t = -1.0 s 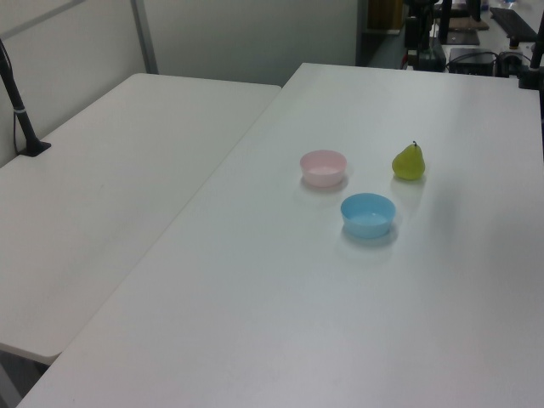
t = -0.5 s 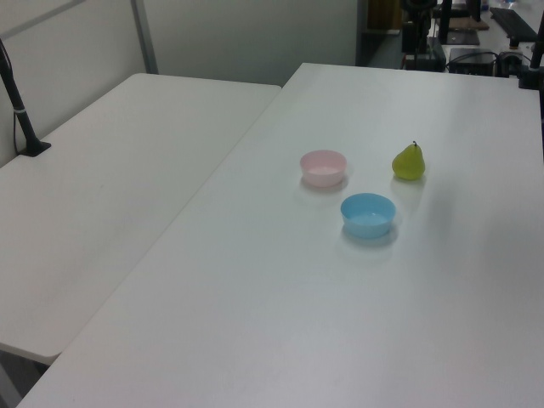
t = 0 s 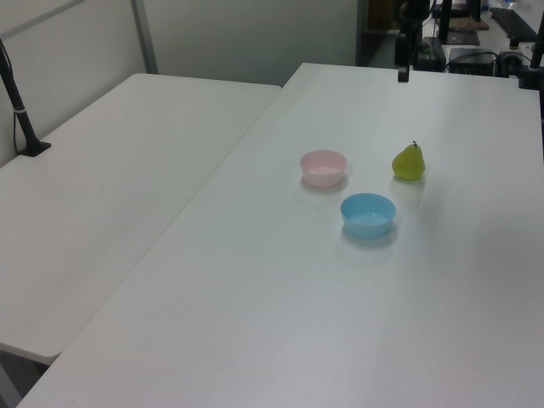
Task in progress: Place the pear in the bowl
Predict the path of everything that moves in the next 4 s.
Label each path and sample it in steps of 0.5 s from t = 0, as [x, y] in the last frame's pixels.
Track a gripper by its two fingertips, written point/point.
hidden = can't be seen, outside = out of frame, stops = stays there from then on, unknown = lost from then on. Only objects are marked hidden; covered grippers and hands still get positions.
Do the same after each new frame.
green pear: [409, 163] [409, 163] [409, 163] [408, 163] [379, 126] [340, 143] [322, 154] [319, 165] [319, 165]
gripper: [412, 67]/[403, 83] [397, 122]/[391, 141] [406, 151]/[406, 174] [408, 157]/[408, 174] [382, 123]/[378, 138] [345, 140]/[336, 154] [328, 151]/[317, 165] [329, 157]/[315, 176] [361, 90]/[344, 104]

